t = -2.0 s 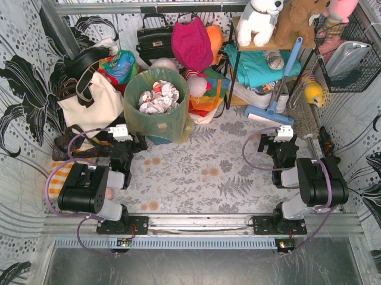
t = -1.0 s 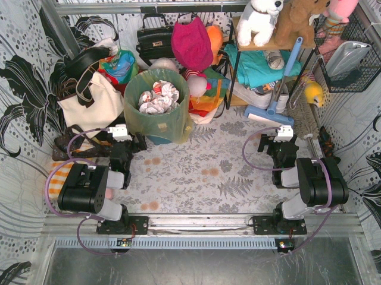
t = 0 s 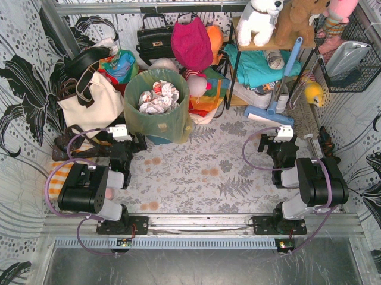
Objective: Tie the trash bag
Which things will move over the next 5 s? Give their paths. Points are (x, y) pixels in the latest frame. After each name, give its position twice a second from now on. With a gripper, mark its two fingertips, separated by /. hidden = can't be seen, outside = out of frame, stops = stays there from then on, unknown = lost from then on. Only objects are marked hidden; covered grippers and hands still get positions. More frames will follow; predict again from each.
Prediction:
yellow plastic trash bag: (158, 106) (158, 106) (158, 106) (158, 106) (158, 106) (158, 106) (158, 106) (158, 107) (159, 108) (172, 120) (197, 145)
teal trash bin: (157, 107) (157, 107) (157, 107) (157, 107) (157, 107) (157, 107) (157, 107) (157, 108) (158, 109) (172, 120) (197, 143)
robot's left gripper: (124, 135)/(142, 133) (123, 131)/(143, 130) (112, 131)/(130, 122) (100, 126)/(119, 114) (108, 100)/(129, 90) (117, 98)/(131, 92) (118, 97)/(127, 94) (123, 99)/(127, 97) (127, 99)/(129, 99) (150, 116)/(152, 115) (171, 153)/(173, 153)
robot's right gripper: (262, 136)/(281, 137) (263, 134)/(283, 134) (262, 130)/(282, 130) (259, 111)/(276, 113) (217, 93)/(231, 96) (190, 79)/(201, 82) (179, 84)/(188, 86) (181, 87)/(187, 89) (185, 90)/(185, 90) (211, 112)/(211, 112) (233, 142)/(233, 142)

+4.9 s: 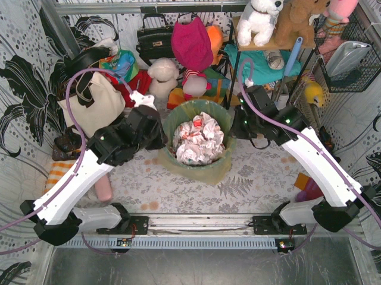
yellow plastic trash bag: (196, 142) (198, 154) (197, 161) (194, 157) stops
teal trash bin: (197, 140) (197, 151) (196, 159) (193, 156) stops
robot's left gripper: (166, 140)/(168, 140) (171, 162)/(173, 162) (167, 167)/(170, 167) (161, 173)/(172, 172) (139, 163)/(152, 158) (134, 180)/(146, 174) (154, 192)/(164, 187) (162, 189)/(171, 184) (166, 185)/(172, 183) (166, 185)/(166, 185) (165, 186)/(165, 186)
robot's right gripper: (229, 133)/(229, 133) (234, 149)/(234, 149) (229, 148)/(229, 148) (219, 134)/(225, 134) (221, 123)/(233, 125) (238, 131)/(251, 133) (248, 145)/(260, 148) (246, 146)/(258, 149) (245, 151)/(256, 154) (241, 164)/(251, 167) (225, 173)/(233, 176)

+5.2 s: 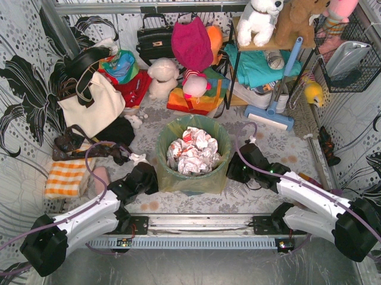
yellow plastic trash bag: (193, 156) (193, 156) (193, 156) (194, 156) (194, 154) (192, 148) (192, 148) (193, 147) stops
robot's left gripper: (165, 186)/(165, 186) (165, 187)/(165, 187) (164, 185)/(164, 185) (161, 180)/(161, 180) (155, 166)/(155, 166) (150, 156)/(150, 156) (150, 151)/(150, 151) (151, 148)/(151, 148) (160, 140)/(160, 140) (172, 132)/(172, 132) (164, 152)/(164, 152)
robot's right gripper: (222, 173)/(227, 175) (221, 174)/(223, 175) (225, 172)/(225, 172) (227, 172)/(227, 172) (228, 160)/(228, 160) (229, 154)/(229, 154) (233, 145)/(233, 145) (234, 140)/(234, 140) (223, 131)/(223, 131) (215, 126)/(215, 126) (217, 142)/(217, 142)

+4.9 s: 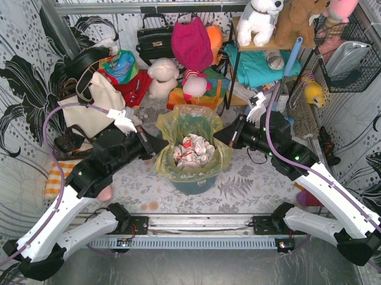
robot's left gripper: (168, 142)/(168, 142) (166, 156)/(166, 156) (174, 133)/(174, 133) (174, 118)/(174, 118) (175, 121)/(175, 121) (174, 123)/(174, 123) (176, 112)/(176, 112) (184, 97)/(184, 97) (176, 103)/(176, 103) (161, 105)/(165, 108) (167, 119)/(175, 122)
robot's right gripper: (213, 134)/(213, 134) (219, 143)/(219, 143) (213, 123)/(213, 123) (219, 114)/(220, 114) (221, 132)/(229, 134) (222, 133)/(222, 133) (221, 113)/(221, 113) (210, 100)/(210, 100) (211, 95)/(211, 95) (211, 103)/(213, 101) (202, 116)/(207, 114)

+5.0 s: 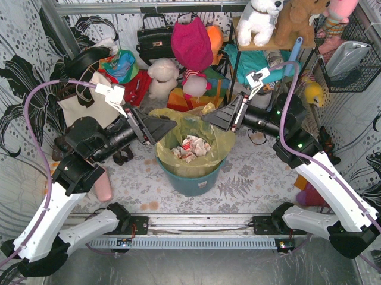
yellow plastic trash bag: (193, 141) (192, 139) (189, 133) (189, 135) (188, 137) (189, 134) (197, 127) (200, 141) (200, 142) (201, 139) (193, 129)
teal trash bin: (191, 156) (191, 156) (190, 156) (188, 156) (188, 156) (188, 156) (202, 158) (202, 157) (202, 157) (202, 157) (193, 152)
robot's left gripper: (169, 119)/(177, 123) (172, 95)/(178, 98) (150, 67)/(157, 70) (156, 95)/(165, 99) (165, 114)/(174, 119) (167, 92)/(170, 94) (158, 65)/(158, 65) (172, 91)/(176, 93) (173, 106)/(180, 109) (182, 87)/(182, 87) (161, 72)/(161, 72)
robot's right gripper: (202, 116)/(206, 114) (195, 89)/(196, 88) (217, 57)/(217, 56) (209, 83)/(213, 81) (202, 101)/(206, 98) (201, 81)/(201, 80) (227, 54)/(227, 54) (220, 95)/(220, 95) (219, 106)/(223, 104) (217, 81)/(217, 81) (219, 59)/(219, 59)

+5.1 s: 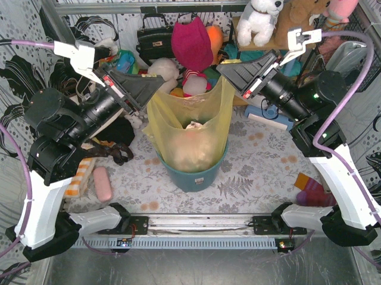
robot's left gripper: (160, 77)/(160, 77) (159, 95)/(169, 99) (141, 99)/(155, 104) (153, 123)/(162, 135) (178, 143)/(177, 160) (194, 141)/(194, 159) (226, 141)/(234, 163) (224, 124)/(240, 144) (219, 121)/(235, 140) (219, 120)/(235, 139) (215, 111)/(231, 127)
robot's right gripper: (219, 64)/(219, 64) (211, 88)/(212, 88) (217, 92)/(225, 89) (226, 90)/(236, 88) (229, 84)/(237, 82) (231, 83)/(239, 80) (229, 83)/(241, 73) (218, 87)/(227, 74) (223, 83)/(229, 76) (225, 80)/(225, 79) (227, 79)/(227, 79)

